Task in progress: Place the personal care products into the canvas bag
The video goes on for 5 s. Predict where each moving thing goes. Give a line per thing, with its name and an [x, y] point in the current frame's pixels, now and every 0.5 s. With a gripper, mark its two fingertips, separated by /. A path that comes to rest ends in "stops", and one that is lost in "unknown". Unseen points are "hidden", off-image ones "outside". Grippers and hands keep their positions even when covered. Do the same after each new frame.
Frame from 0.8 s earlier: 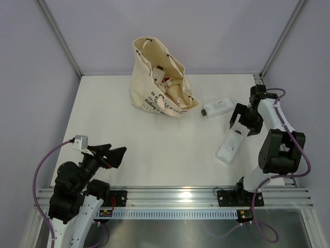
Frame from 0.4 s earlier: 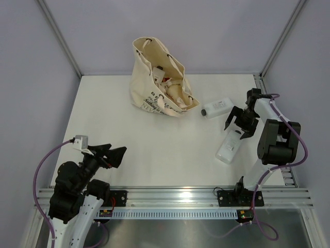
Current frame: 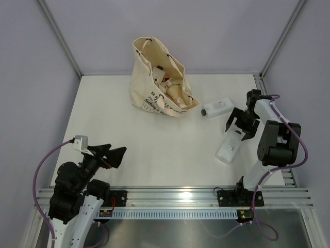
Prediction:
clear bottle with black cap: [230, 147] [229, 147] [229, 146] [227, 131] [222, 100] [204, 96] [186, 92] [170, 88] stops
robot's right gripper: [226, 131]/[242, 140] [226, 137]/[242, 146] [224, 140]/[237, 147] [227, 122]/[239, 129] [215, 90]/[227, 88] [163, 64]/[175, 56] [160, 77]/[172, 65] [191, 64]/[203, 47] [221, 120]/[220, 104] [219, 112]/[215, 98] [217, 117]/[213, 104]

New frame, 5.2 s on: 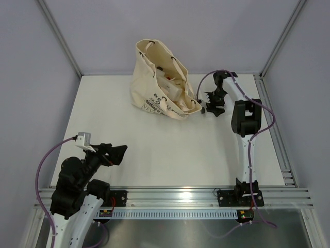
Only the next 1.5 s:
clear bottle with black cap: [217, 106] [203, 100] [187, 93] [172, 86]
robot's right gripper: [216, 116]/[214, 105] [217, 105]/[224, 96] [168, 80]/[178, 69] [159, 77]/[173, 72]

